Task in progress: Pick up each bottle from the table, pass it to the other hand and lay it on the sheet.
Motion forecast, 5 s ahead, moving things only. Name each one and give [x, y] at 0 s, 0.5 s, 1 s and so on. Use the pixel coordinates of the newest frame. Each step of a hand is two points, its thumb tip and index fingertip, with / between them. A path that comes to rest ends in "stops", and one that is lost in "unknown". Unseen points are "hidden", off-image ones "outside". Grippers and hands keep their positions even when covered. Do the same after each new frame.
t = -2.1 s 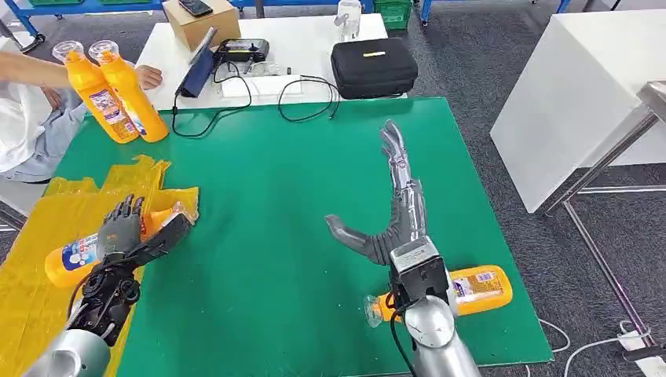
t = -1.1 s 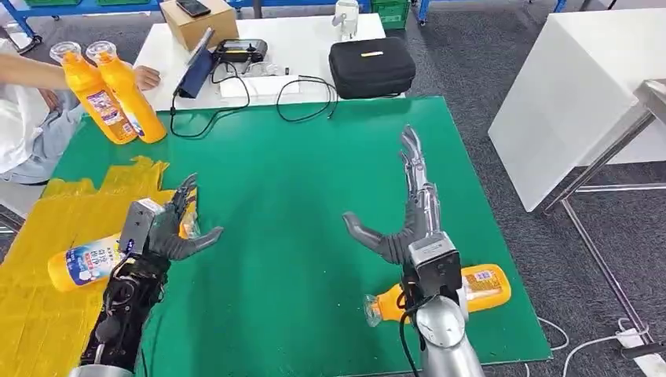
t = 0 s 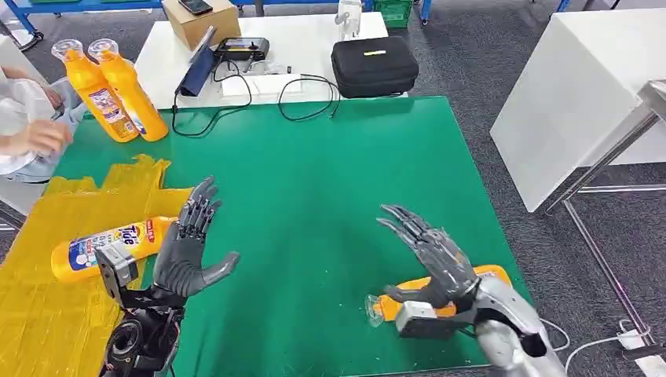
orange detergent bottle: [118, 247] [109, 250] [80, 194] [68, 139] [83, 119] stops
orange detergent bottle: [441, 296] [441, 296] [441, 296] [441, 296] [440, 295] [434, 284] [430, 269] [430, 266] [419, 234] [406, 195] [388, 164]
left robot hand: [237, 255]/[212, 177] [230, 249]/[201, 172] [231, 246]/[202, 171] [233, 245]/[204, 171] [234, 245]/[205, 173] [238, 244]/[208, 175] [239, 241]/[210, 173] [239, 240]/[211, 174] [260, 244]/[234, 174] [285, 250]/[263, 175] [306, 253]/[287, 174]
right robot hand: [385, 290]/[378, 219] [472, 346]/[445, 272] [489, 346]/[463, 276] [488, 337]/[466, 273] [469, 325]/[454, 266] [440, 301]/[434, 245] [437, 288]/[432, 245] [437, 286]/[434, 245] [418, 260]/[428, 220] [395, 228]/[421, 189] [370, 205]/[408, 165]
human hand on the right: [66, 125]/[73, 137] [87, 210]/[77, 241] [79, 179]/[89, 206] [74, 144]/[101, 161] [77, 116]/[97, 125] [125, 75]/[135, 82] [157, 74]/[165, 81] stops

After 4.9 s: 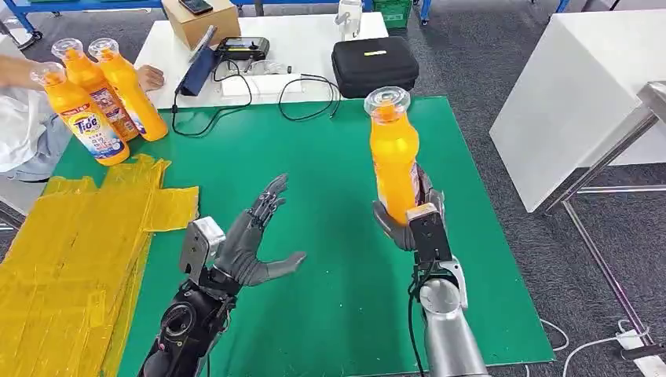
orange detergent bottle: [395, 164] [360, 167] [284, 211] [279, 219] [277, 219] [275, 219] [244, 208] [170, 180] [139, 192] [124, 210] [113, 232]
left robot hand: [306, 254]/[286, 175] [307, 249]/[288, 168] [299, 248]/[279, 172] [298, 246]/[279, 172] [293, 242]/[275, 175] [288, 239]/[272, 179] [260, 227]/[242, 172] [199, 203]/[174, 150] [173, 205]/[159, 164] [161, 221]/[153, 182] [151, 242]/[142, 204]
right robot hand: [376, 203]/[415, 165] [347, 210]/[381, 167] [300, 252]/[303, 197] [292, 257]/[295, 205] [298, 258]/[304, 198] [303, 260]/[313, 192] [317, 250]/[337, 178] [344, 226]/[384, 153] [354, 216]/[406, 137] [354, 216]/[408, 134] [350, 217]/[403, 135]

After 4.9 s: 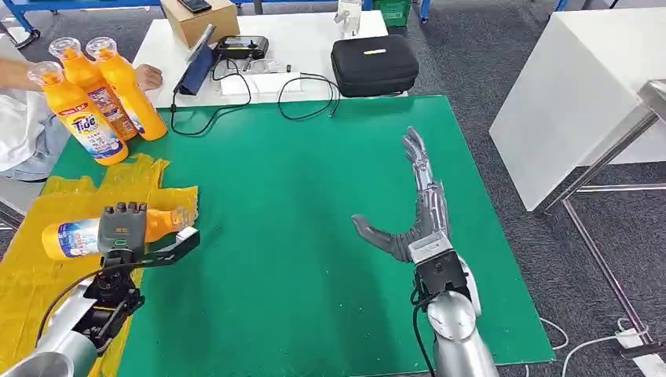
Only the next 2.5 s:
left robot hand: [152, 242]/[143, 203] [147, 245]/[137, 207] [153, 244]/[140, 200] [150, 222]/[123, 177] [144, 195]/[100, 150] [138, 168]/[78, 123]
right robot hand: [352, 217]/[406, 134] [342, 219]/[391, 135] [337, 220]/[380, 139] [339, 223]/[382, 144] [341, 227]/[386, 149] [344, 230]/[391, 154]

